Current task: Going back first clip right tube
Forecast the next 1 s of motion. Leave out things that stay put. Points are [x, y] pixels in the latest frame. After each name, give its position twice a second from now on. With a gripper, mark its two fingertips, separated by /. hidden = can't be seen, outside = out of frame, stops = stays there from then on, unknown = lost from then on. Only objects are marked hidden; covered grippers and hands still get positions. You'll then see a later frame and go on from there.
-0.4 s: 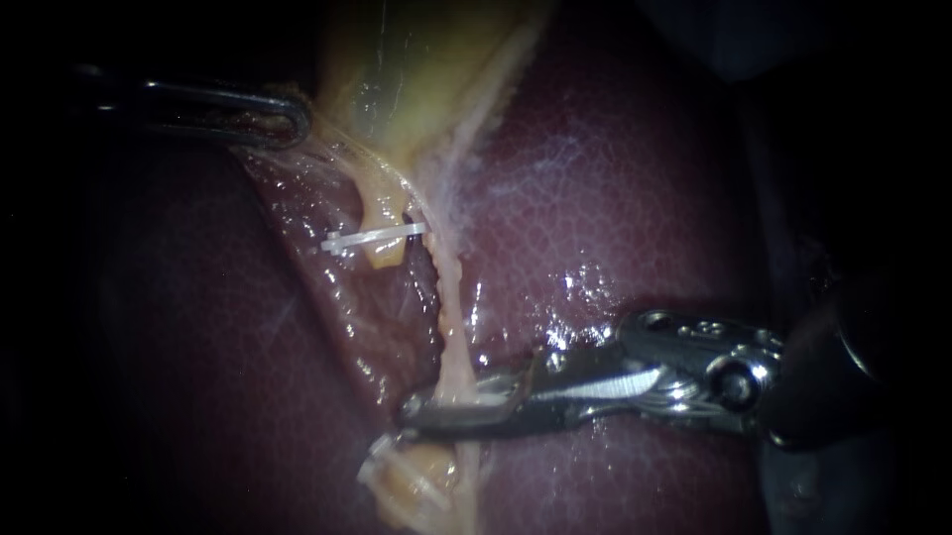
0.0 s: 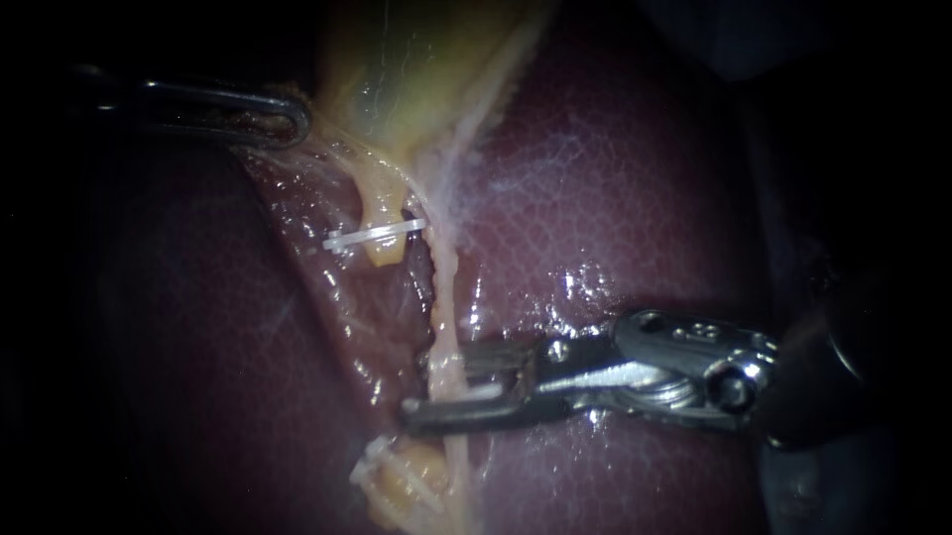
right gripper: [433, 358]/[405, 415] [480, 324]/[474, 418] [574, 251]/[567, 349]

